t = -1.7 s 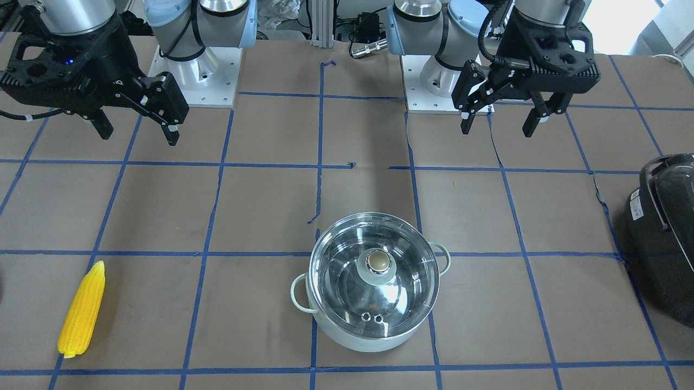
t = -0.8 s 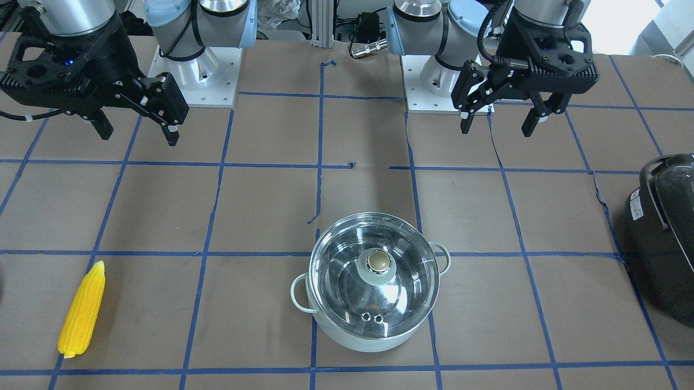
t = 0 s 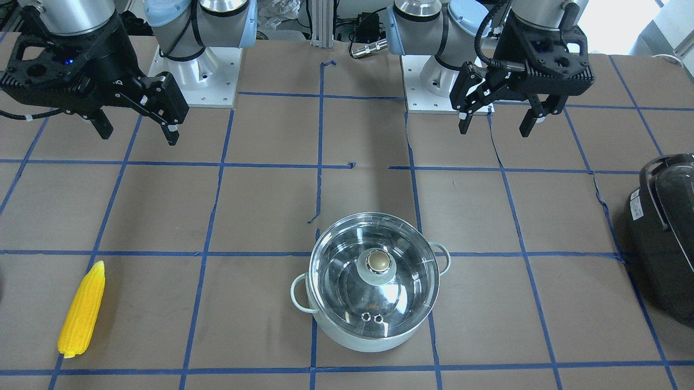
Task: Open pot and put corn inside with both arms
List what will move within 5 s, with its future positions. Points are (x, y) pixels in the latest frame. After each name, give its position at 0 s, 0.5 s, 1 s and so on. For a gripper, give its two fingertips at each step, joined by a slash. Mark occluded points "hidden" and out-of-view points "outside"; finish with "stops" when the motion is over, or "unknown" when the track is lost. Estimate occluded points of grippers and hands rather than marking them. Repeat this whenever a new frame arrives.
glass pot lid: (374, 273) (374, 273) (374, 273) (374, 273) (374, 273) (374, 273) (374, 273) (376, 272) (377, 271) (434, 267) (505, 263)
robot's left gripper: (520, 135)/(464, 132) (520, 135)/(464, 133) (520, 161)/(462, 161) (439, 239)/(386, 242) (415, 272)/(365, 271) (406, 275)/(359, 274) (399, 273)/(359, 272) (391, 266)/(360, 264) (391, 263)/(364, 261) (434, 247)/(405, 245) (524, 253)/(496, 251)
robot's right gripper: (172, 142)/(110, 137) (172, 142)/(111, 137) (172, 142)/(110, 137) (172, 142)/(110, 136) (172, 142)/(111, 137) (172, 143)/(111, 138) (172, 143)/(111, 138) (172, 144)/(111, 138) (172, 145)/(111, 140) (170, 146)/(109, 140) (126, 167)/(63, 158)

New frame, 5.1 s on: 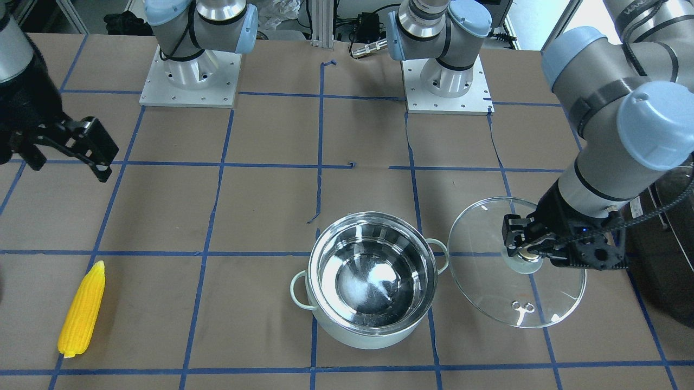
glass pot lid: (517, 262) (522, 264) (526, 266) (531, 268) (536, 269) stops
yellow corn cob: (82, 310) (82, 310) (82, 310) (82, 310) (82, 310) (82, 313) (102, 315) (163, 311) (239, 297) (299, 287) (339, 284)
robot's left gripper: (534, 254)/(507, 252) (560, 266)/(535, 264) (547, 265)/(525, 263) (547, 262)/(525, 262) (553, 262)/(532, 263) (555, 262)/(535, 263) (568, 257)/(533, 258) (578, 220)/(533, 219) (560, 145)/(508, 138) (530, 130)/(478, 125) (521, 129)/(467, 126)
robot's right gripper: (110, 175)/(48, 165) (42, 229)/outside (41, 274)/outside (72, 310)/(27, 306) (99, 317)/(59, 314) (95, 319)/(74, 318) (96, 326)/(78, 326) (158, 324)/(138, 324) (265, 297)/(246, 296) (353, 282)/(335, 281) (383, 278)/(366, 277)

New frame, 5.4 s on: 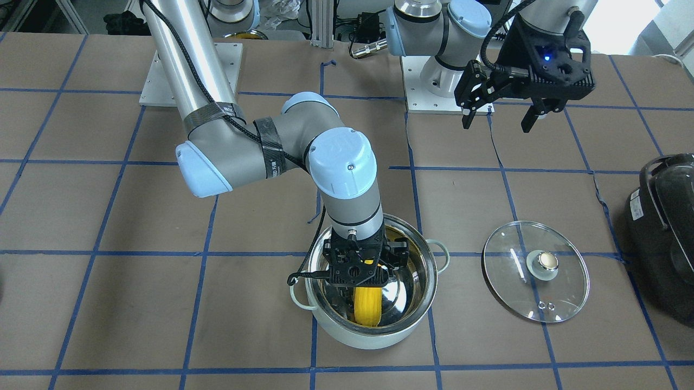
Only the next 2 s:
robot's right gripper: (389, 266)/(348, 267) (317, 227)/(264, 228) (218, 169)/(157, 168) (169, 149)/(105, 147) (172, 148)/(108, 147)

